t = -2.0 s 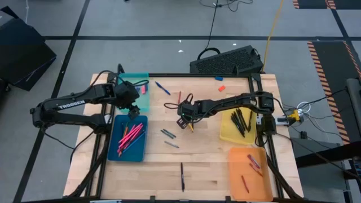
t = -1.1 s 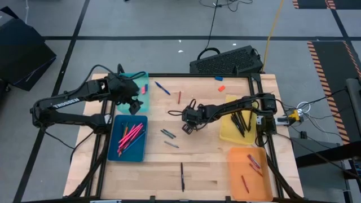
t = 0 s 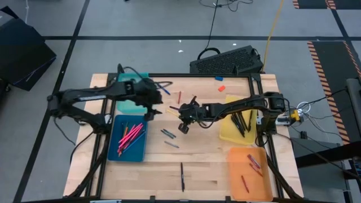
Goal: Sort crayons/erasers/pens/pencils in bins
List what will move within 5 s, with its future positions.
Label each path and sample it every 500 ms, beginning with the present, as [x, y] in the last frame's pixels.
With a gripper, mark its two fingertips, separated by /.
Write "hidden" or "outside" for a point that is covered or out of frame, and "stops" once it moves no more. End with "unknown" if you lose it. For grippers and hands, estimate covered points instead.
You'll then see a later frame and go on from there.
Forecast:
yellow pencil: [177, 116] [176, 113] [168, 112] [160, 111] [142, 121] [129, 132] [127, 134] [138, 143] [143, 148] stops
dark pencil: [196, 117] [196, 117] [196, 117] [196, 117] [196, 117] [196, 117] [196, 117] [196, 117] [196, 117] [195, 117] [198, 110]
robot's left gripper: [162, 103]/[162, 113] [172, 107]/[171, 117] [171, 110]/[171, 111] [158, 108]/[158, 108] [126, 126]/[127, 126] [119, 139]/[120, 140] [122, 143]/[124, 144] [121, 136]/[131, 141] [120, 130]/[128, 134] [123, 125]/[129, 129] [142, 111]/[147, 117]
robot's right gripper: [179, 117]/[179, 117] [178, 114]/[178, 114] [176, 114]/[176, 114] [181, 108]/[182, 104] [196, 113]/[197, 109] [200, 116]/[203, 110] [194, 115]/[198, 109] [184, 115]/[187, 109] [184, 112]/[187, 109] [187, 113]/[187, 112] [182, 100]/[182, 100]

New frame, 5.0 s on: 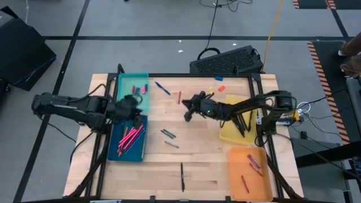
dark pencil: [198, 110] [196, 100] [195, 91] [195, 89] [195, 89] [190, 86] [182, 82] [169, 83] [133, 95] [129, 121] [133, 138]
robot's left gripper: [142, 111]/[147, 117] [177, 92]/[178, 98] [190, 94]/[190, 99] [199, 93]/[198, 99] [198, 94]/[197, 97] [197, 96]/[197, 97] [195, 95]/[195, 95] [173, 85]/[173, 86] [130, 100]/[130, 100] [123, 128]/[123, 128] [124, 148]/[124, 149]
robot's right gripper: [182, 100]/[182, 100] [188, 74]/[188, 74] [188, 74]/[188, 74] [183, 73]/[183, 73] [185, 72]/[185, 72] [185, 76]/[185, 76] [185, 75]/[185, 74] [189, 78]/[191, 70] [197, 86]/[202, 77] [186, 110]/[188, 101] [180, 127]/[180, 119]

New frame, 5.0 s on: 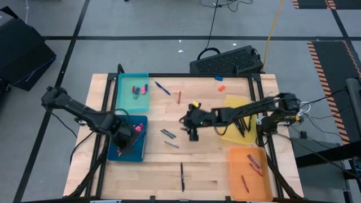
gray-green crayon: [169, 133] [169, 133] [170, 133] [176, 133] [215, 160] [231, 164] [240, 166] stops
robot's left gripper: [124, 148]/[124, 149] [117, 150]/[118, 151] [119, 142]/[123, 146] [135, 120]/[137, 124] [141, 114]/[144, 117] [142, 116]/[144, 118] [141, 121]/[144, 123] [142, 116]/[144, 118] [143, 117]/[145, 120] [143, 116]/[146, 118] [154, 115]/[155, 118]
robot's right gripper: [180, 127]/[180, 119] [171, 134]/[172, 127] [175, 135]/[175, 132] [178, 134]/[178, 134] [218, 158]/[218, 158] [247, 163]/[246, 163] [239, 160]/[232, 154] [172, 153]/[171, 145] [173, 147]/[175, 140] [174, 147]/[174, 145] [175, 147]/[175, 146]

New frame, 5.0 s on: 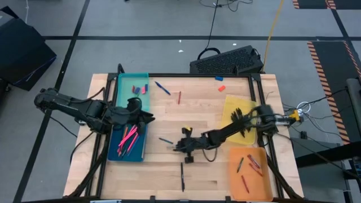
dark teal crayon: [166, 140] [166, 140] [166, 140] [166, 140] [166, 140] [166, 140] [166, 140] [175, 140] hidden hidden hidden
light gray crayon: [174, 148] [223, 154] hidden hidden [245, 167] stops
robot's left gripper: [154, 115]/[155, 118] [160, 108]/[161, 111] [167, 114]/[169, 119] [160, 128]/[160, 134] [147, 130]/[145, 136] [144, 127]/[143, 134] stops
robot's right gripper: [175, 147]/[175, 146] [226, 152]/[226, 151] [250, 167]/[250, 166] [248, 166]/[242, 161] [184, 145]/[181, 137] [162, 145]/[163, 137] [170, 143]/[170, 139] [176, 141]/[176, 140] [228, 142]/[227, 141] [251, 162]/[250, 162] [250, 173]/[245, 169]

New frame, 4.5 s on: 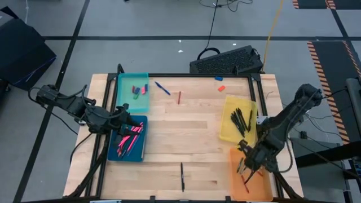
robot's right gripper: [251, 162]/[250, 162] [250, 173]/[245, 169] [205, 145]/[203, 136] [167, 114]/[171, 106] [177, 96]/[183, 93] [183, 98]/[187, 96] [185, 101]/[188, 100] [186, 104]/[186, 104] [183, 116]/[183, 115] [235, 157]/[235, 156] [253, 173]/[254, 172]

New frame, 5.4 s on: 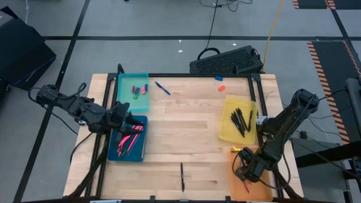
robot's left gripper: [145, 125]/[143, 132] [145, 122]/[144, 129] [146, 103]/[148, 109] [151, 80]/[155, 82] [154, 64]/[158, 65] [152, 66]/[156, 67] [151, 66]/[155, 68] [152, 70]/[156, 72] [153, 72]/[156, 74] stops
robot's right gripper: [246, 174]/[251, 171] [215, 136]/[220, 134] [204, 96]/[208, 93] [214, 91]/[219, 86] [212, 82]/[220, 84] [219, 84]/[225, 89] [221, 86]/[226, 90] [220, 85]/[225, 90] [218, 85]/[223, 89] [217, 83]/[222, 86] [221, 82]/[226, 85]

